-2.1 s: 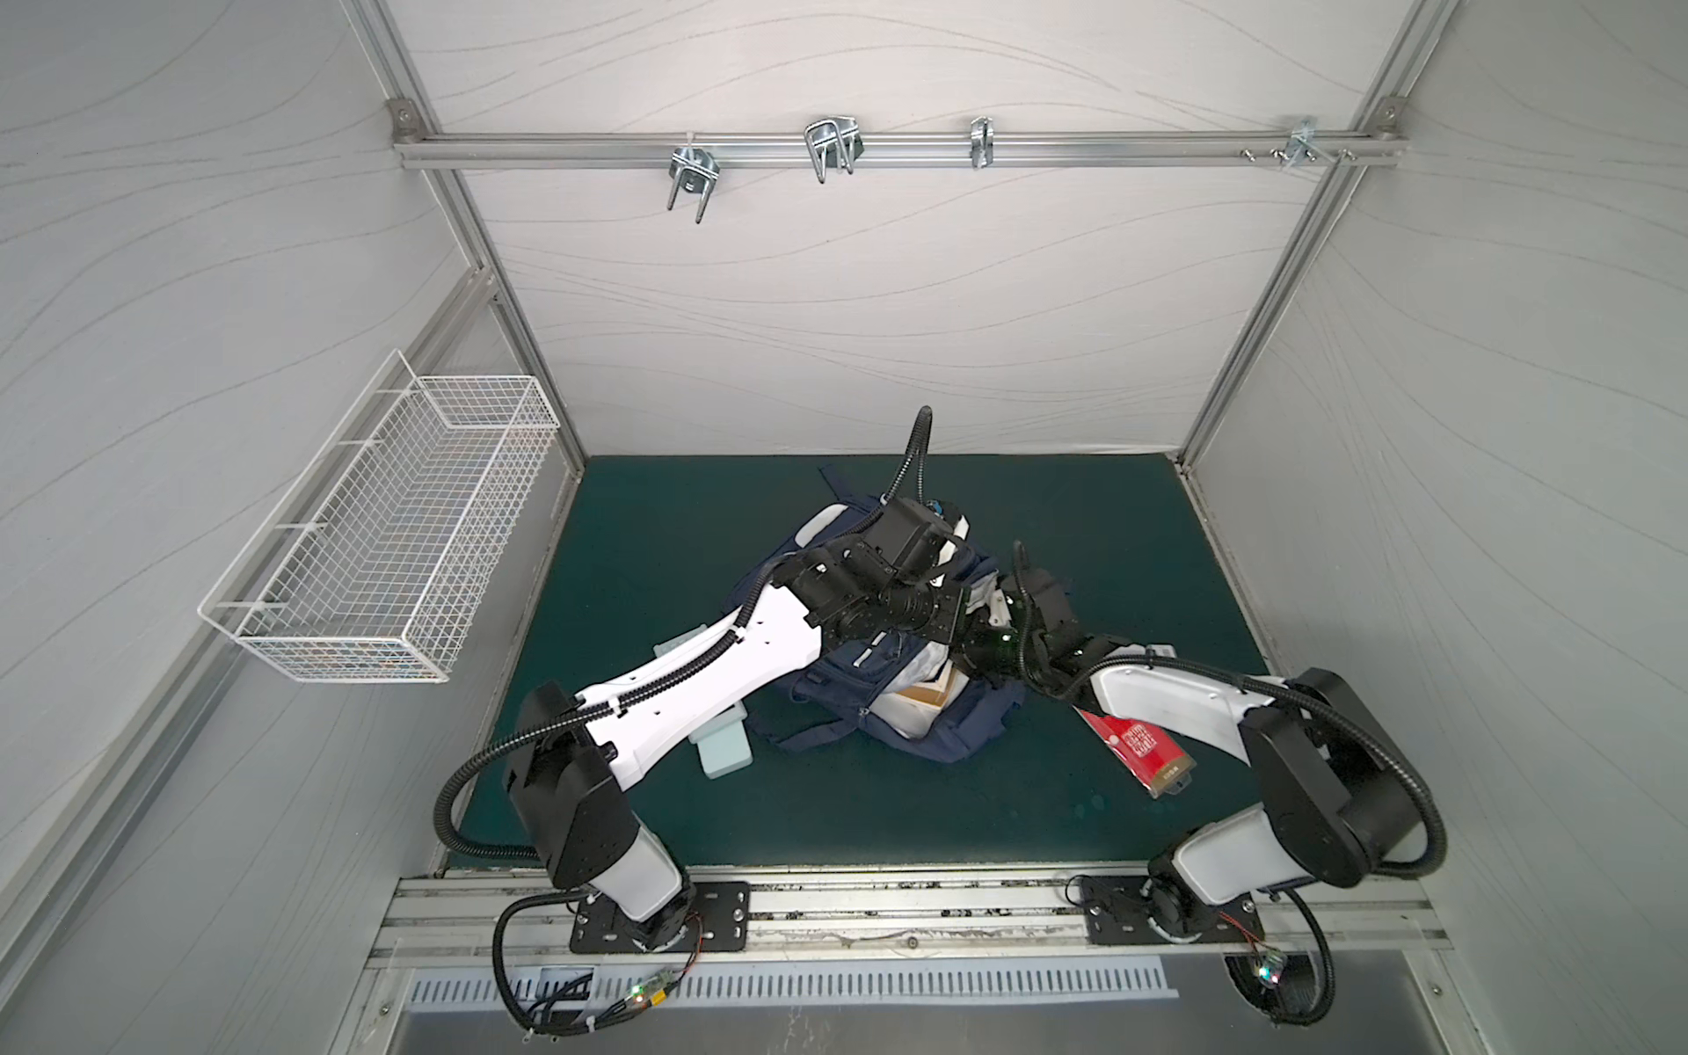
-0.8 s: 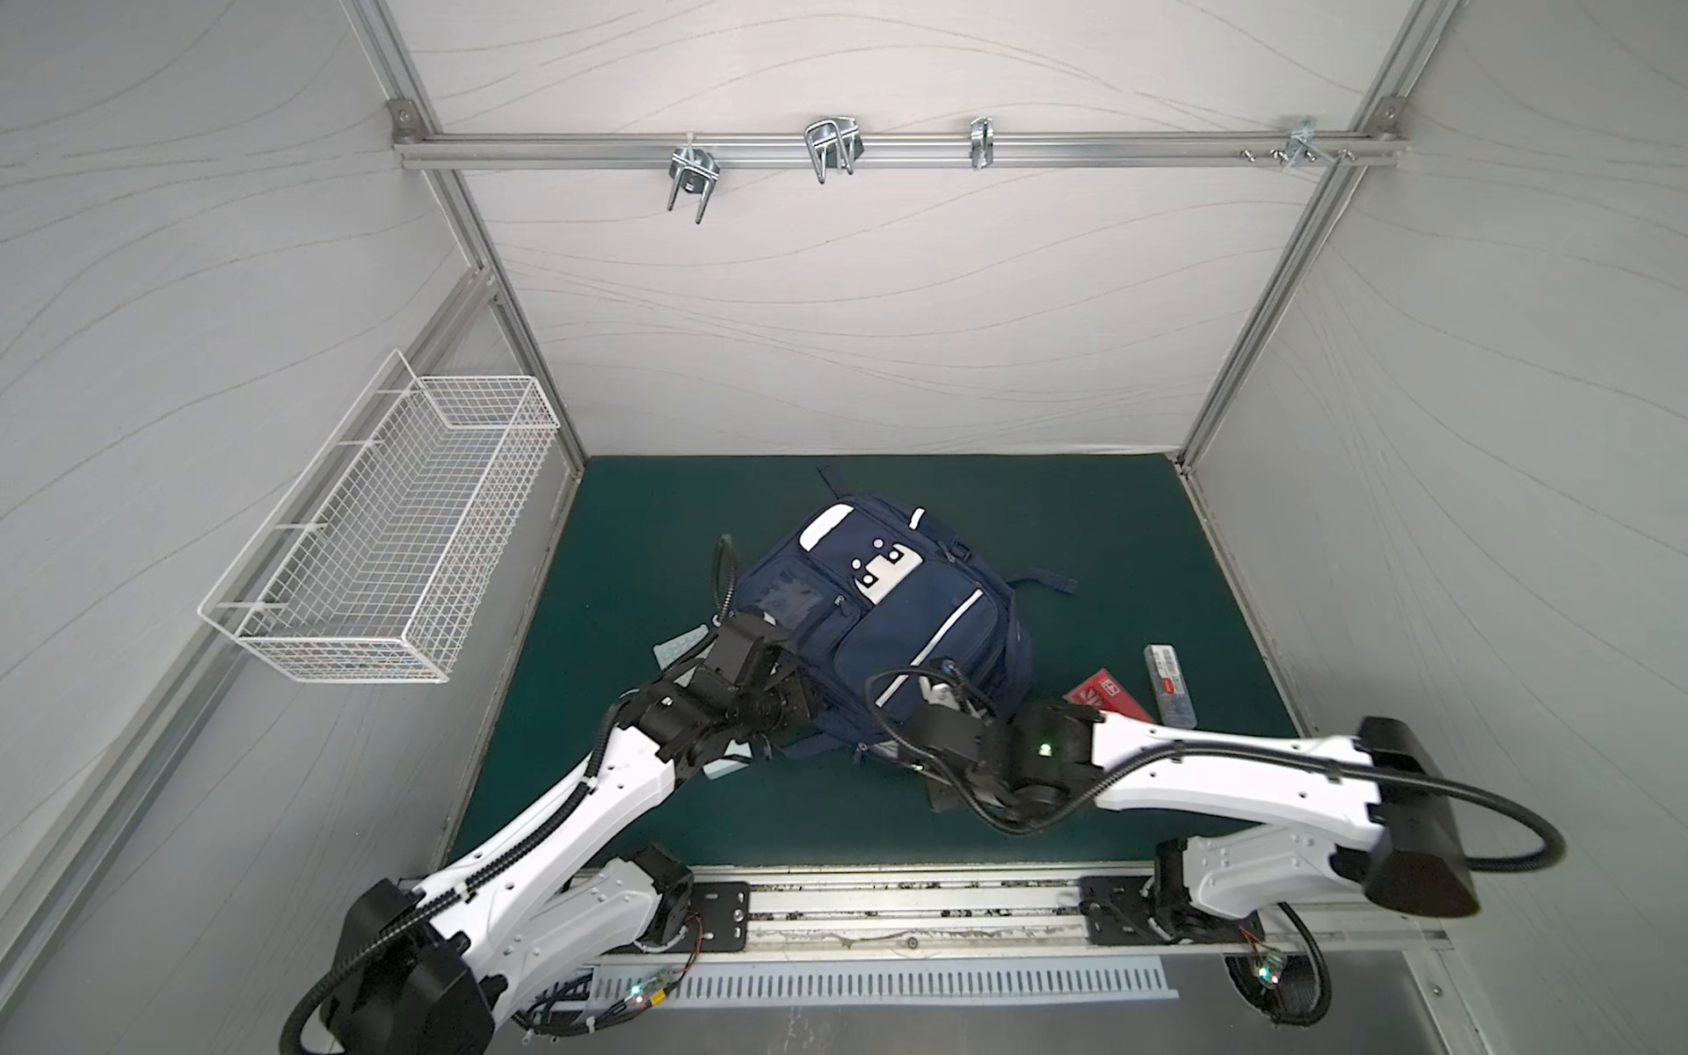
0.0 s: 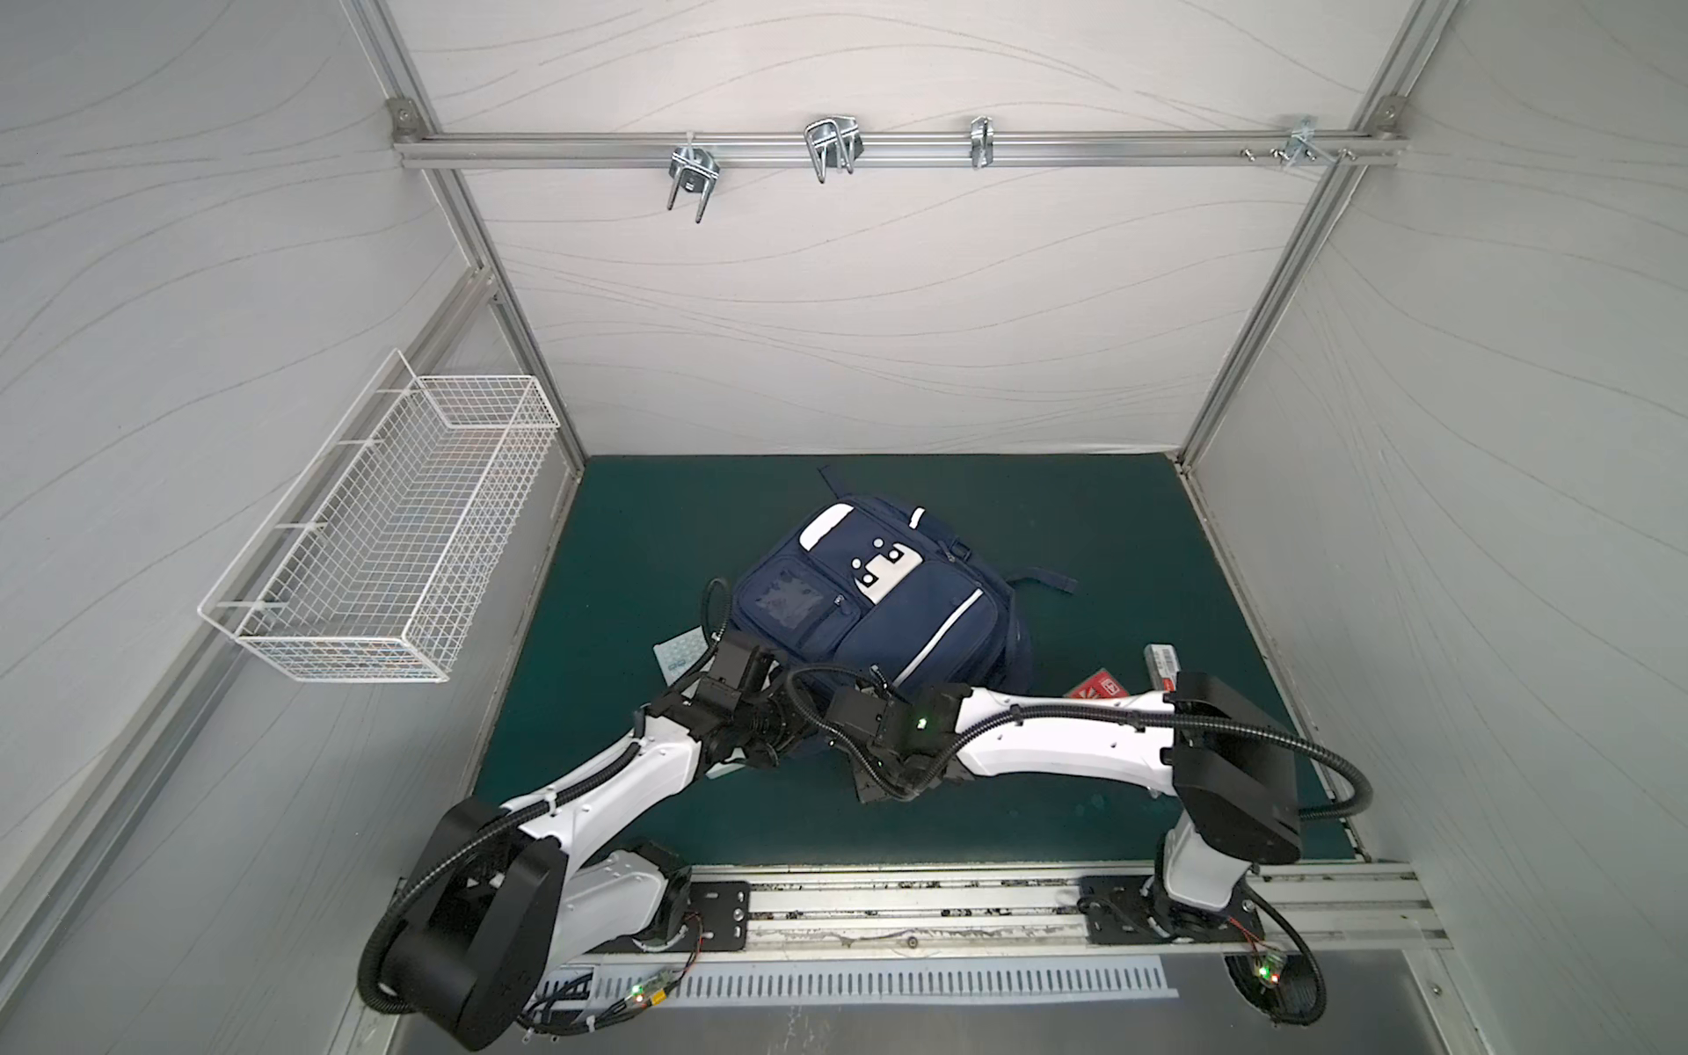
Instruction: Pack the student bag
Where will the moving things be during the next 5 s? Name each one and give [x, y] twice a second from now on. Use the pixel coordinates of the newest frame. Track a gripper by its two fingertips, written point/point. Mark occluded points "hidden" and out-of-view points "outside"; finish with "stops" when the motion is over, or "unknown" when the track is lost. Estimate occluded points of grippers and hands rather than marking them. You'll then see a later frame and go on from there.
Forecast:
left gripper: [805, 723]/[794, 741] [805, 723]/[797, 738] [818, 717]/[807, 733] [818, 715]/[807, 731] [812, 701]/[801, 717] [801, 670]/[790, 689] [812, 686]/[800, 706] [819, 698]/[806, 719] [812, 695]/[798, 714] [786, 676]/[773, 697] [836, 684]/[823, 706]
right gripper: [818, 725]/[823, 741] [812, 717]/[818, 733] [820, 707]/[826, 723] [825, 707]/[830, 723] [860, 716]/[866, 733] [911, 734]/[919, 752] [890, 736]/[898, 755] [877, 737]/[885, 756] [897, 732]/[905, 750] [937, 715]/[945, 734] [927, 726]/[935, 745]

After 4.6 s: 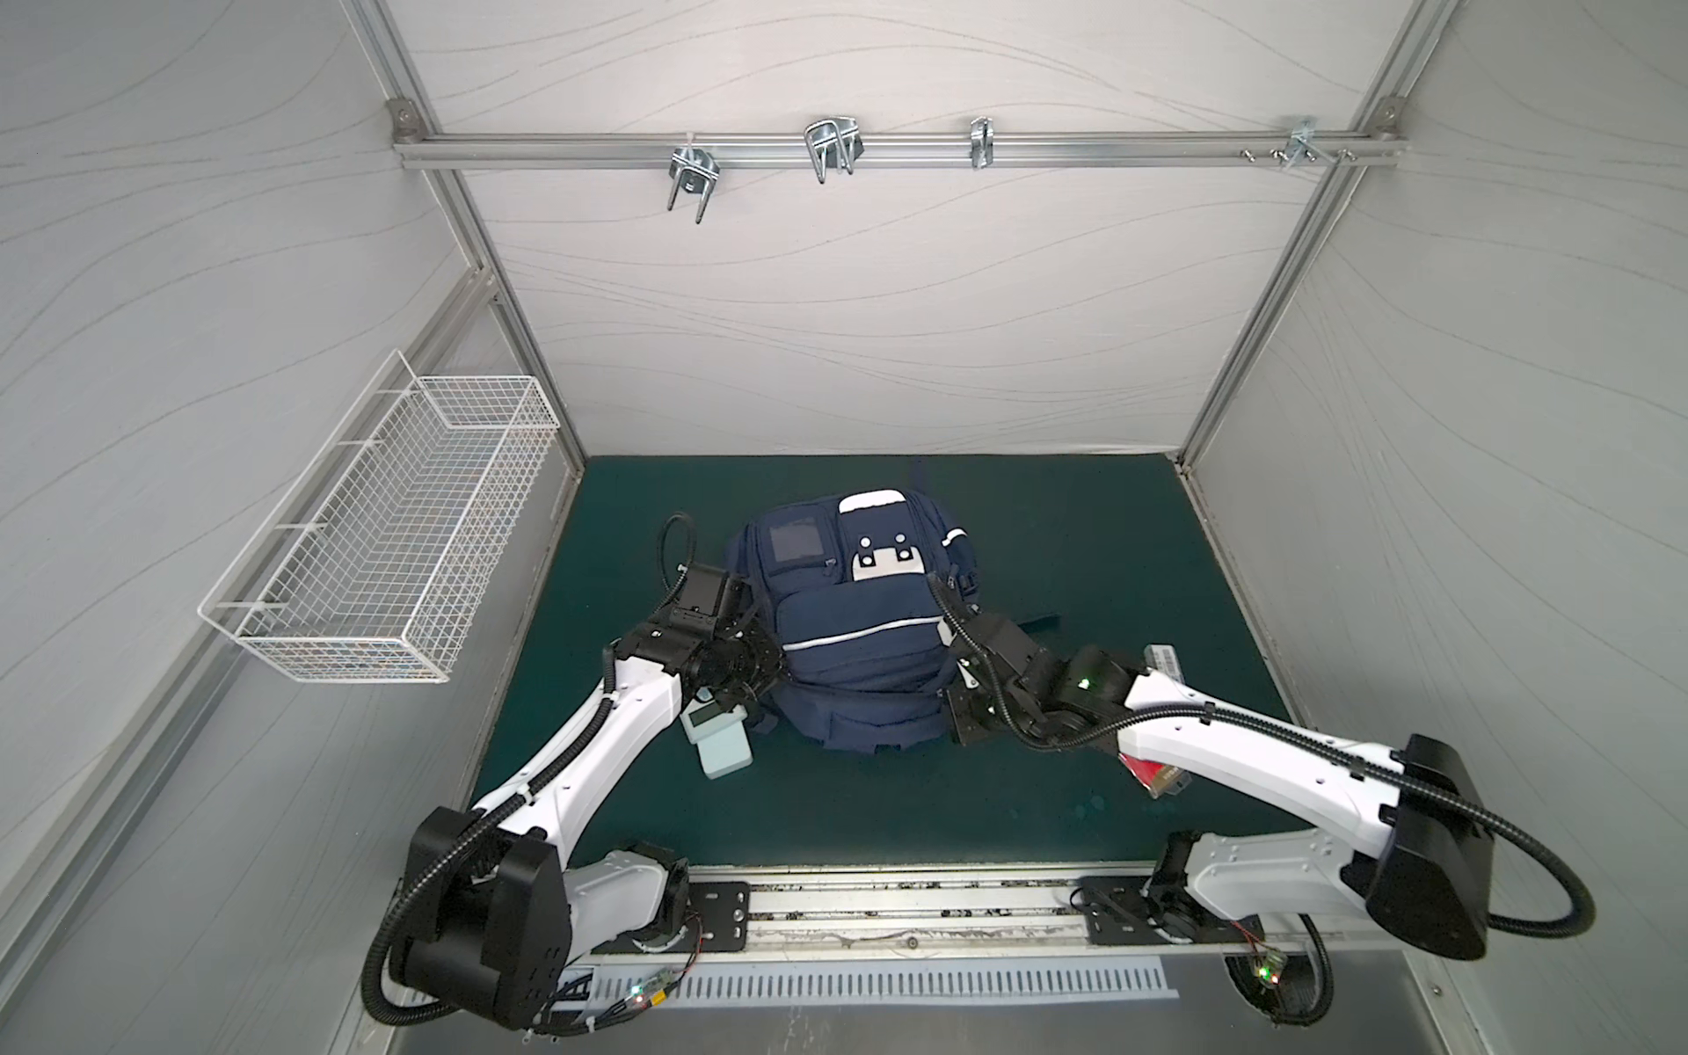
left gripper: [778, 670]/[765, 691] [852, 689]/[839, 710] [849, 701]/[835, 723] [849, 722]/[831, 748] [848, 728]/[830, 752] [842, 730]/[826, 751] [846, 727]/[830, 748] [850, 721]/[834, 742] [833, 703]/[819, 723] [816, 688]/[803, 706] [813, 692]/[800, 711]
right gripper: [949, 709]/[957, 728] [920, 731]/[928, 749] [918, 734]/[926, 753] [915, 744]/[922, 763] [939, 737]/[947, 755] [981, 700]/[989, 716] [983, 678]/[991, 693] [984, 617]/[992, 630] [979, 648]/[987, 664] [983, 670]/[991, 690] [975, 630]/[983, 648]

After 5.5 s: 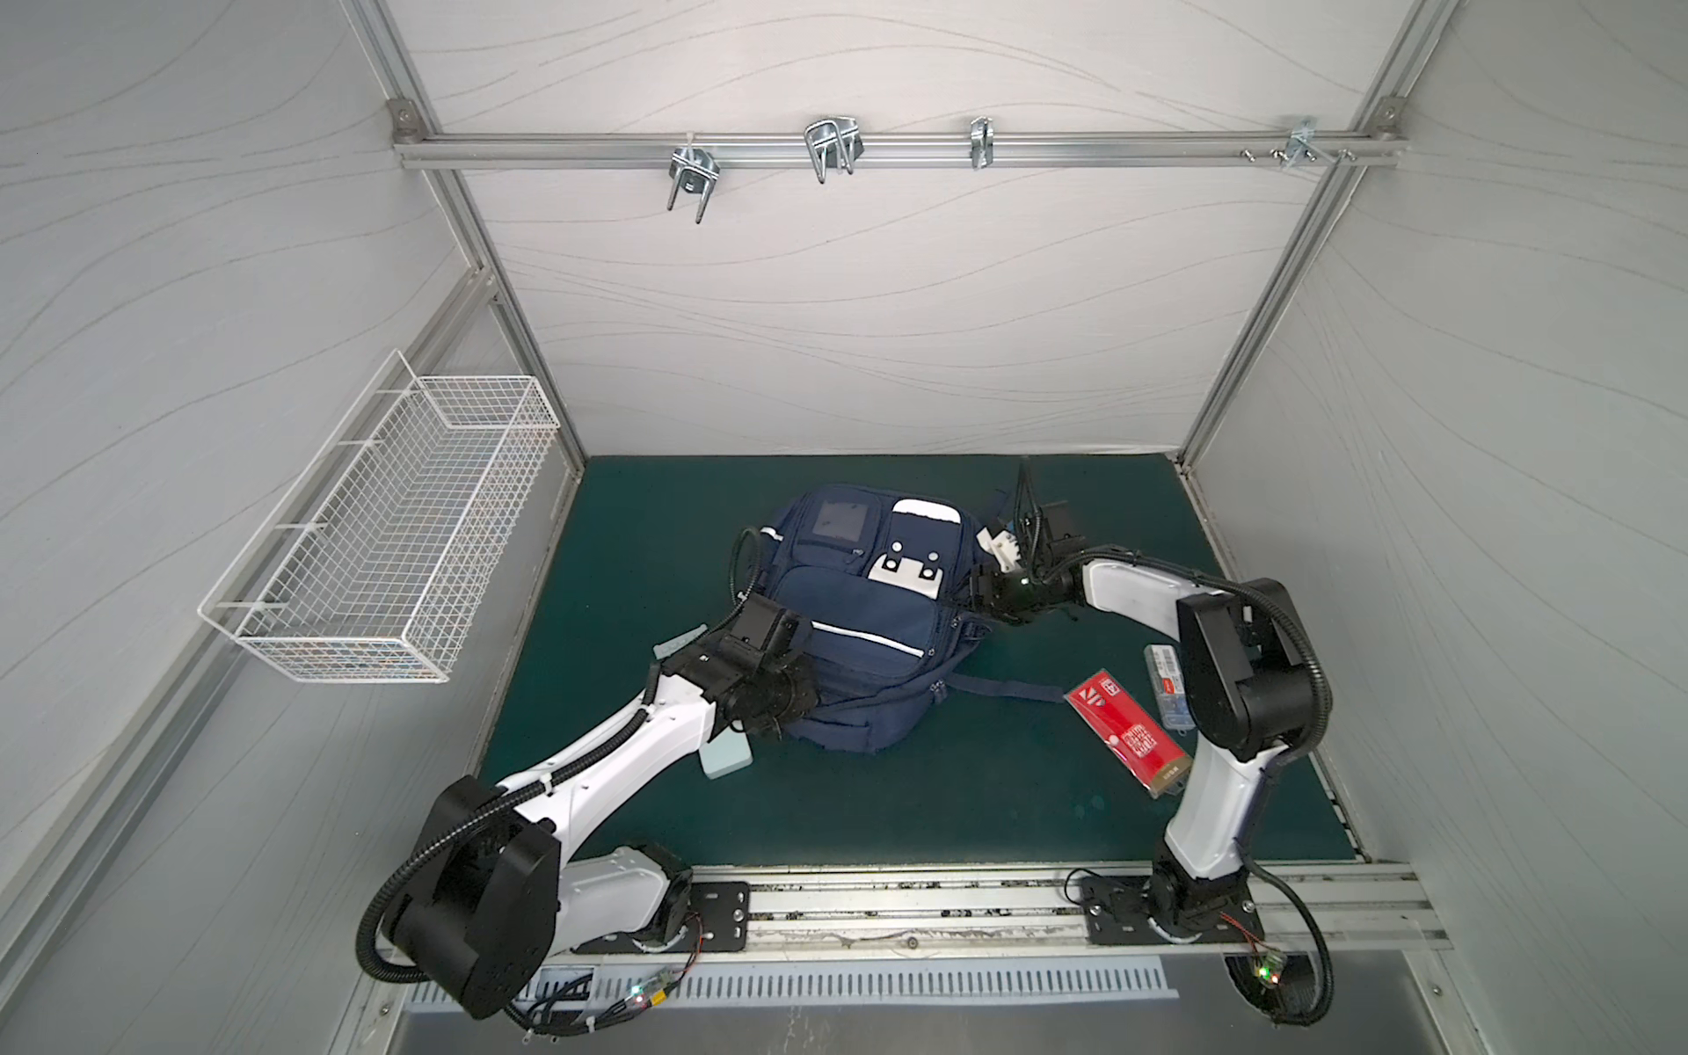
navy blue backpack: [873, 617] [873, 617] [874, 619] [876, 625] [876, 625] [881, 630] [901, 639] [902, 641] [902, 641] [913, 651] [915, 657]
right gripper: [968, 593]/[976, 609] [963, 601]/[971, 615] [969, 607]/[977, 620] [971, 625]/[979, 638] [965, 633]/[973, 646] [965, 657]/[973, 673] [946, 703]/[953, 719] [942, 715]/[949, 731] [942, 717]/[949, 733] [905, 752]/[913, 768] [886, 760]/[894, 775]

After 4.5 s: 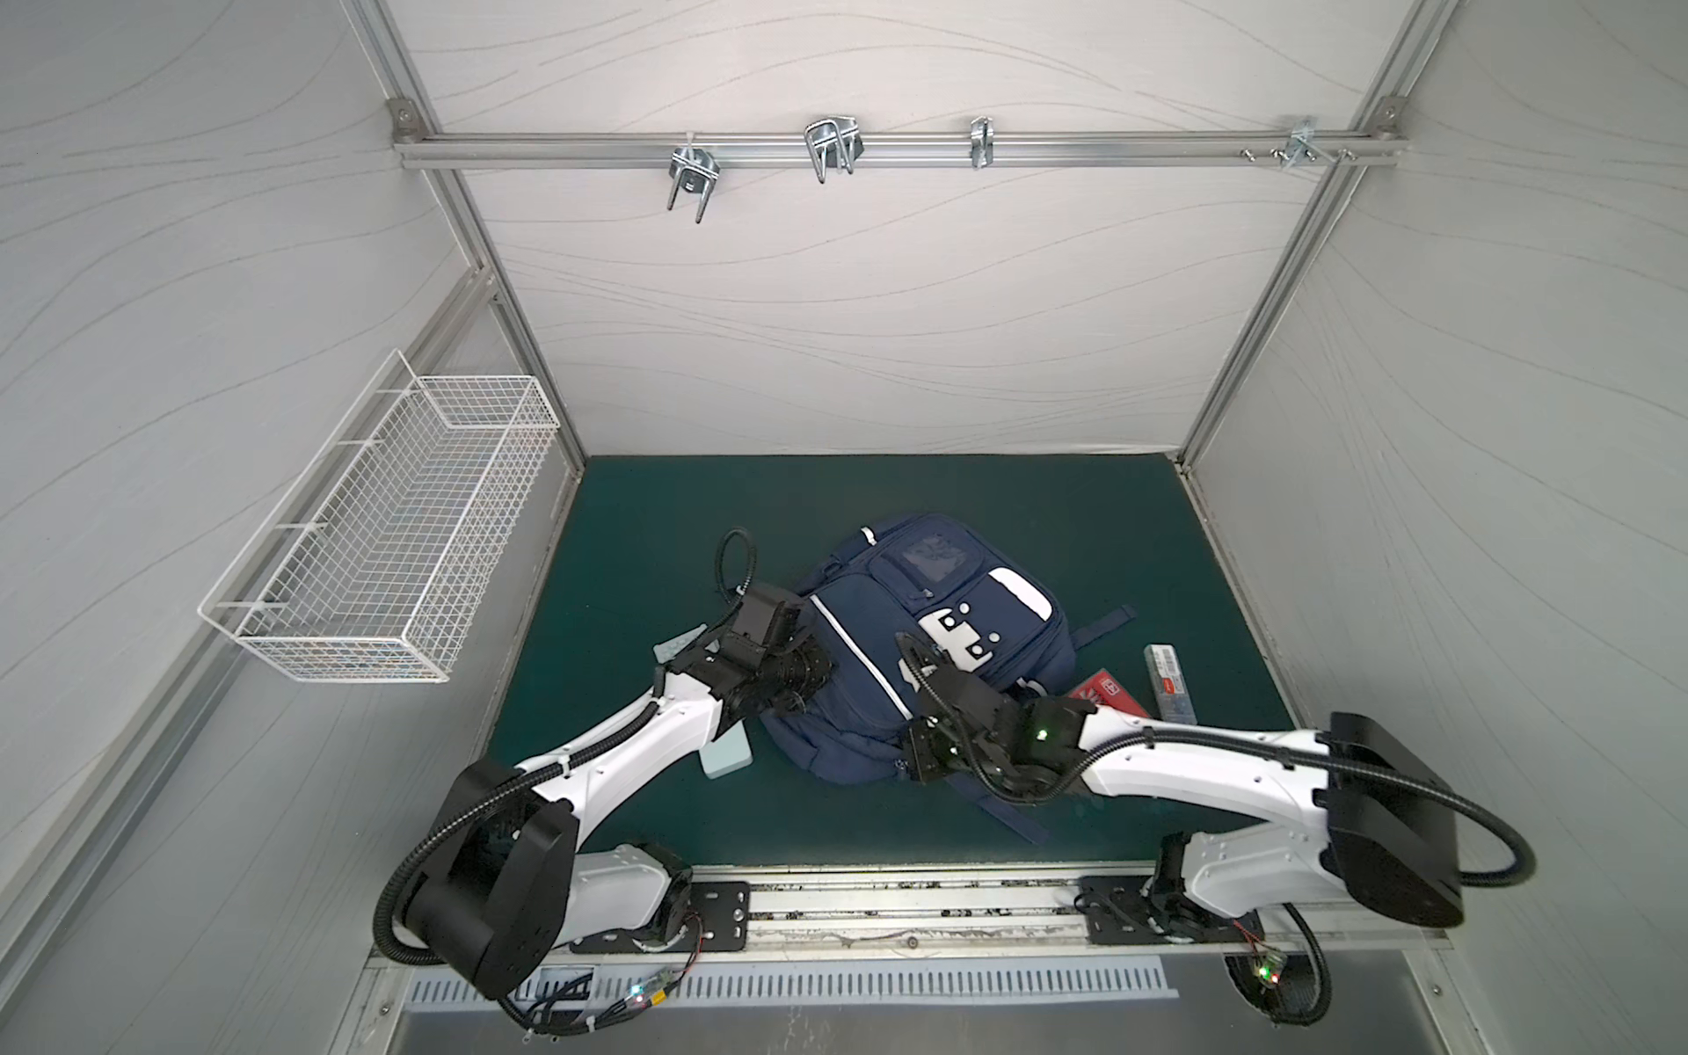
left gripper: [826, 670]/[812, 688] [841, 696]/[828, 715] [855, 746]/[841, 762] [896, 754]/[881, 772] [893, 752]/[879, 769] [890, 752]/[877, 768] [888, 751]/[875, 766] [886, 746]/[872, 762] [886, 745]/[873, 761] [899, 738]/[886, 757] [911, 737]/[897, 755]
right gripper: [905, 752]/[913, 768] [886, 760]/[894, 775] [915, 736]/[923, 754] [957, 707]/[966, 726] [918, 709]/[928, 727] [908, 695]/[919, 712] [905, 688]/[916, 704] [909, 687]/[919, 702] [920, 685]/[928, 698] [931, 659]/[939, 672] [929, 655]/[937, 669]

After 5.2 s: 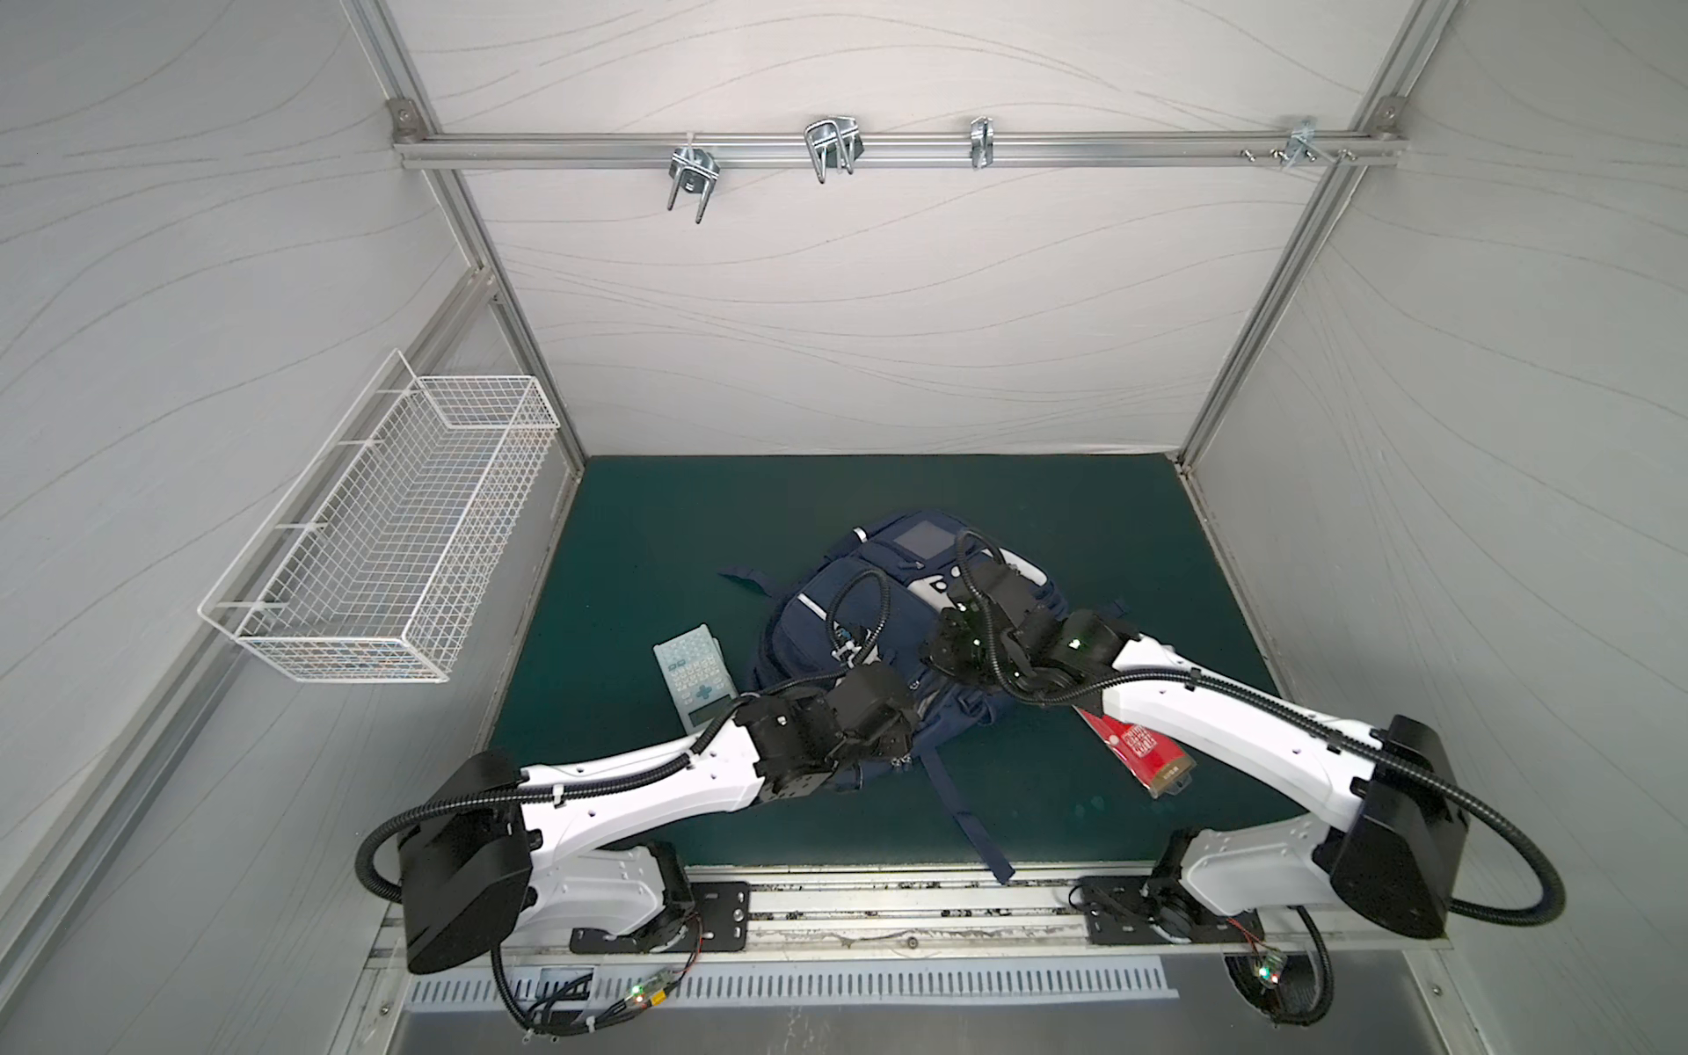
navy blue backpack: [907, 641] [915, 644] [925, 648] [933, 653] [938, 654] [940, 657] [942, 659] [945, 660] [953, 666] [960, 675] [964, 679]
left gripper: [915, 736]/[902, 754] [899, 731]/[889, 749] [917, 743]/[904, 761] [928, 747]/[915, 765] [946, 746]/[931, 765] [946, 746]/[930, 765] [919, 737]/[903, 756] [883, 731]/[868, 750] [874, 742]/[860, 763] [890, 757]/[875, 781] [916, 767]/[900, 791]
right gripper: [928, 654]/[936, 667] [934, 649]/[942, 662] [948, 654]/[956, 667] [960, 657]/[967, 670] [964, 657]/[972, 670] [968, 658]/[976, 671] [976, 659]/[985, 675] [991, 671]/[1001, 694] [995, 705]/[1005, 730] [986, 731]/[998, 749] [990, 738]/[1001, 755]

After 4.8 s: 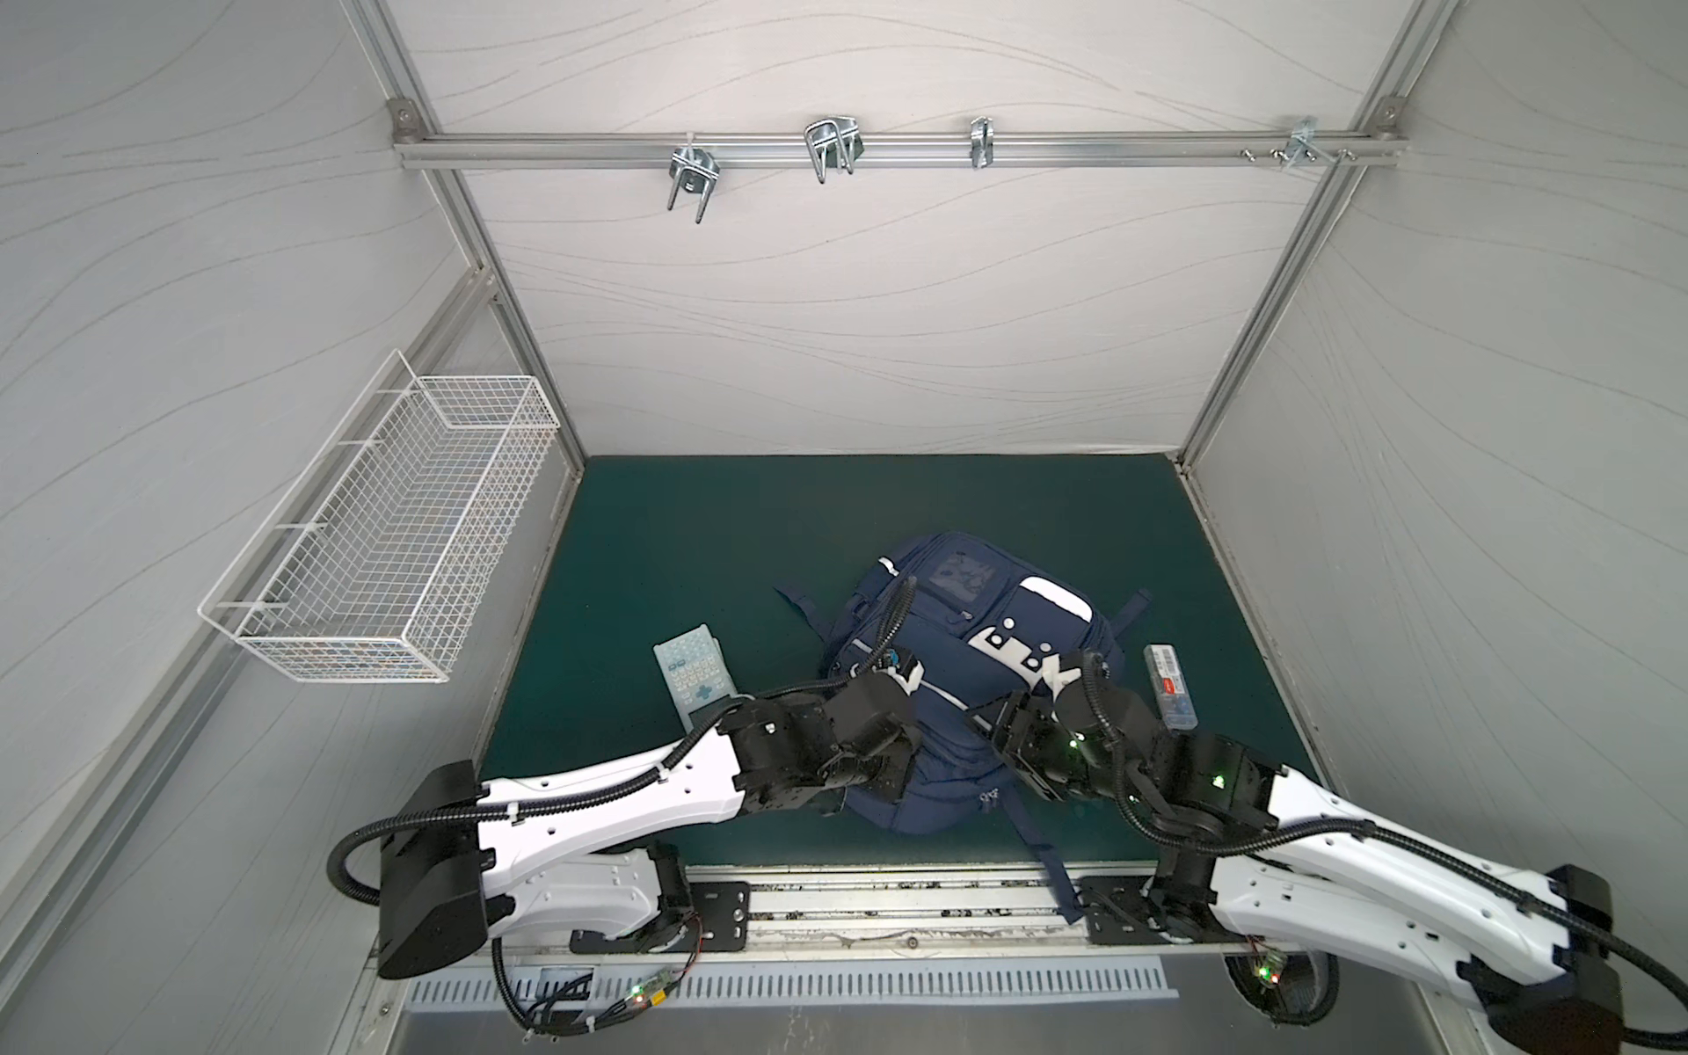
navy blue backpack: [963, 678] [965, 680] [955, 670] [936, 636] [939, 646] [942, 648] [942, 641] [947, 641] [942, 641] [926, 636] [907, 625]
left gripper: [913, 765]/[897, 789] [920, 770]/[905, 794] [913, 770]/[897, 794] [865, 702]/[852, 720] [907, 717]/[891, 736] [909, 719]/[893, 738] [903, 714]/[888, 732] [894, 704]/[881, 723] [944, 638]/[928, 657] [902, 586]/[891, 607] [870, 562]/[862, 583]
right gripper: [989, 731]/[1000, 749] [992, 749]/[1002, 765] [994, 728]/[1005, 744] [1023, 646]/[1031, 662] [973, 673]/[981, 691] [950, 683]/[958, 699] [970, 664]/[978, 677] [947, 638]/[955, 651] [944, 604]/[952, 617] [928, 612]/[942, 630] [920, 702]/[928, 733]

